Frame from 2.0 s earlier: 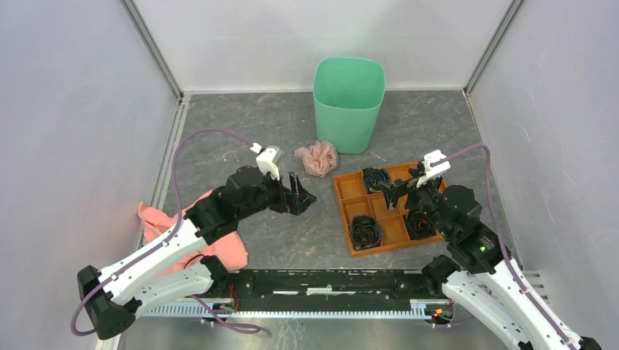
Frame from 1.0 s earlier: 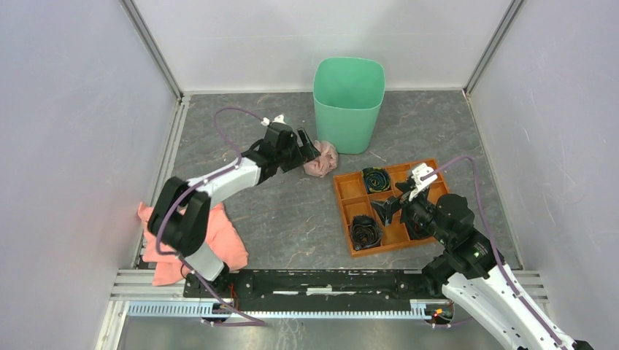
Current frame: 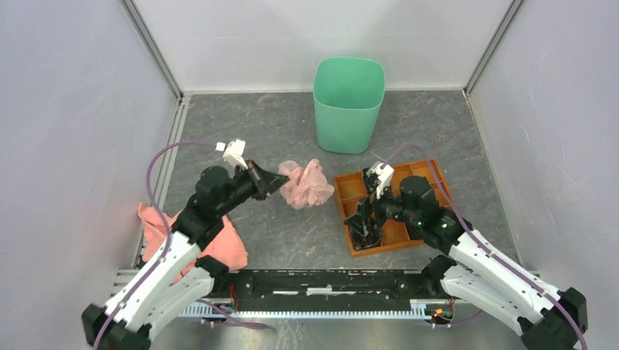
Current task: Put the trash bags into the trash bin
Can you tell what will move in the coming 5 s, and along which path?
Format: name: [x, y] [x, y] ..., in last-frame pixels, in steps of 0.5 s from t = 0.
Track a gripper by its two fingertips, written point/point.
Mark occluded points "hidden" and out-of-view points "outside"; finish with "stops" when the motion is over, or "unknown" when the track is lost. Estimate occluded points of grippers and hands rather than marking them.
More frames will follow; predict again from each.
translucent pink plastic bag: [306, 184] [302, 194] [300, 199] [297, 201] [303, 212] [304, 215] [304, 213] [303, 209] [300, 191] [288, 174] [276, 164]
robot's left gripper: [288, 177]/[288, 177] [283, 188]/[283, 188] [283, 193]/[283, 193] [267, 192]/[267, 192] [257, 201]/[267, 196] [259, 211]/[278, 203] [268, 221]/[282, 214] [264, 219]/[278, 211] [268, 183]/[268, 183] [233, 162]/[233, 162] [211, 168]/[211, 168]
robot's right gripper: [343, 221]/[359, 204] [316, 231]/[327, 210] [312, 210]/[314, 207] [332, 209]/[332, 209] [341, 219]/[341, 219] [328, 215]/[328, 215] [328, 213]/[328, 213] [329, 215]/[329, 215] [336, 208]/[336, 208] [332, 182]/[332, 182] [346, 171]/[346, 171]

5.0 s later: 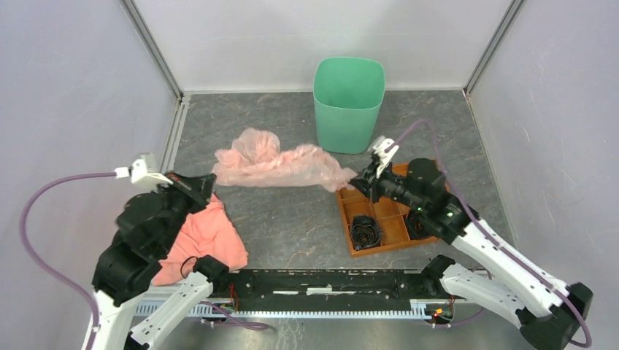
translucent pink plastic bag: [276, 163] [287, 172] [298, 180] [303, 176] [307, 171] [309, 167] [307, 165] [308, 166] [307, 165] [301, 166] [292, 171]
robot's left gripper: [213, 173]/[213, 173] [212, 178]/[212, 178] [253, 163]/[254, 163] [233, 174]/[260, 164] [263, 196]/[287, 189] [269, 210]/[294, 208] [280, 203]/[282, 203] [268, 197]/[290, 195] [270, 203]/[281, 202] [259, 174]/[259, 174] [245, 166]/[245, 166]
robot's right gripper: [347, 178]/[347, 178] [340, 196]/[340, 196] [339, 203]/[345, 196] [346, 196]/[364, 177] [348, 186]/[369, 169] [338, 176]/[360, 163] [328, 160]/[352, 157] [341, 171]/[344, 170] [338, 171]/[339, 171] [344, 178]/[344, 178] [334, 181]/[334, 181]

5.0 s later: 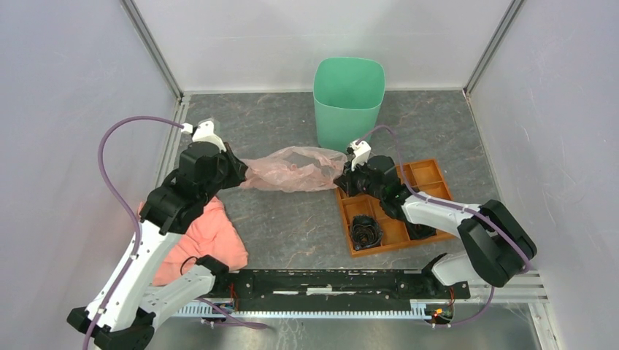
translucent pink plastic bag: [293, 171] [279, 175] [270, 176] [276, 192] [289, 193] [294, 190] [295, 188] [292, 194] [307, 207] [302, 181] [287, 192]
robot's left gripper: [245, 165]/[245, 165] [240, 152]/[240, 152] [234, 143]/[234, 143] [254, 156]/[254, 156] [223, 170]/[251, 165] [238, 169]/[262, 161] [224, 177]/[226, 177] [235, 182]/[235, 182] [238, 191]/[238, 191] [223, 200]/[230, 198] [218, 186]/[244, 178]
robot's right gripper: [335, 180]/[335, 180] [329, 188]/[342, 177] [318, 172]/[329, 145] [255, 175]/[268, 145] [288, 167]/[288, 167] [290, 170]/[290, 170] [309, 162]/[309, 162] [306, 185]/[306, 185] [315, 208]/[315, 208] [313, 148]/[313, 148] [270, 162]/[272, 159]

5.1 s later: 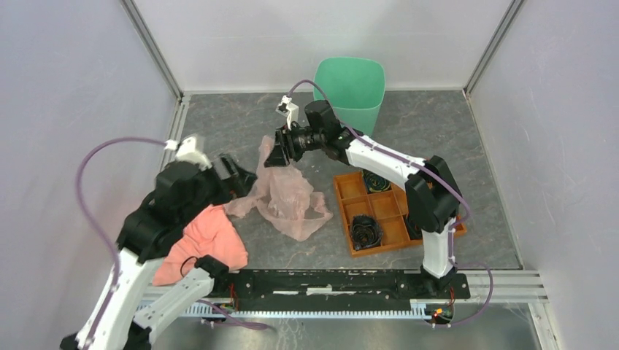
translucent pink plastic bag: [283, 194] [291, 194] [292, 196] [290, 186] [283, 177] [288, 169] [284, 161] [284, 163] [294, 154] stops
robot's left gripper: [230, 183]/[256, 175] [270, 181]/[295, 175] [290, 179]/[309, 180] [288, 166]/[288, 166] [279, 160]/[279, 160] [284, 151]/[284, 151] [262, 127]/[262, 127] [254, 130]/[254, 130] [247, 168]/[273, 161] [242, 175]/[268, 173] [253, 177]/[258, 177]
robot's right gripper: [266, 163]/[273, 158] [320, 171]/[340, 158] [335, 193]/[353, 182] [321, 199]/[336, 186] [317, 180]/[328, 163] [321, 206]/[316, 175] [318, 225]/[318, 225] [334, 192]/[334, 192] [338, 181]/[338, 181] [337, 179]/[337, 179] [337, 180]/[348, 173]

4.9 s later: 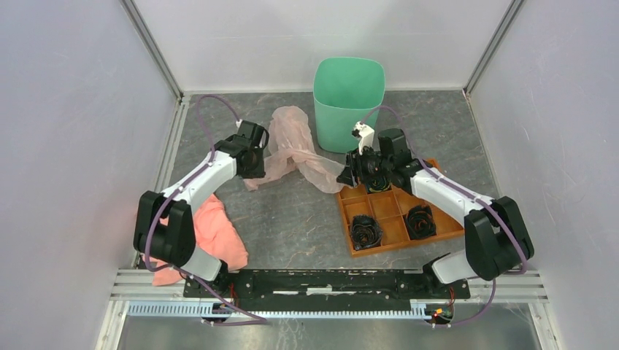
translucent pink plastic bag: [294, 151] [292, 157] [292, 161] [290, 163] [288, 163] [275, 145] [255, 91] [268, 149] [236, 62] [267, 90] [284, 116]
robot's left gripper: [252, 176]/[259, 176] [254, 182]/[254, 182] [247, 184]/[247, 184] [239, 184]/[263, 181] [243, 188]/[246, 188] [254, 142]/[254, 142] [212, 121]/[212, 121] [242, 110]/[242, 110] [244, 168]/[244, 168] [229, 133]/[229, 133] [233, 174]/[233, 174]
robot's right gripper: [337, 179]/[346, 173] [339, 192]/[351, 181] [349, 186]/[349, 186] [347, 185]/[347, 185] [346, 184]/[346, 184] [314, 152]/[314, 152] [315, 120]/[315, 120] [282, 122]/[282, 122] [300, 169]/[300, 169] [312, 132]/[312, 132] [303, 204]/[303, 204]

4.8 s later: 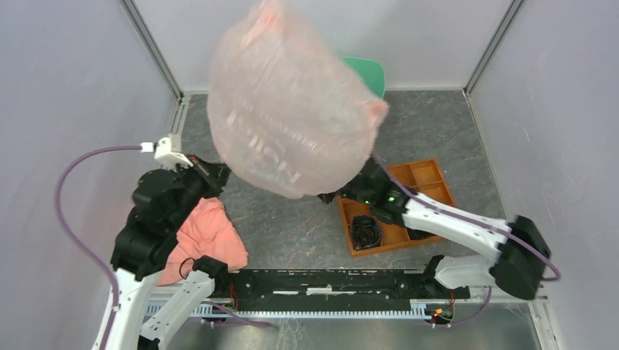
translucent pink plastic bag: [287, 108] [277, 133] [266, 157] [267, 169] [261, 183] [252, 176] [269, 167] [281, 162] [283, 161] [283, 161] [269, 164]
robot's left gripper: [231, 163]/[231, 163] [217, 176]/[217, 176] [219, 180]/[219, 180] [225, 187]/[225, 187] [225, 188]/[225, 188] [238, 190]/[238, 190] [254, 188]/[254, 188] [248, 193]/[264, 188] [260, 213]/[283, 205] [261, 226]/[288, 219] [259, 190]/[259, 190]
robot's right gripper: [302, 184]/[302, 184] [297, 183]/[297, 183] [296, 202]/[296, 202] [306, 215]/[306, 215] [306, 228]/[306, 228] [310, 194]/[310, 194] [327, 173]/[327, 173] [338, 180]/[338, 180] [335, 175]/[335, 175] [335, 176]/[335, 176] [329, 190]/[330, 189]

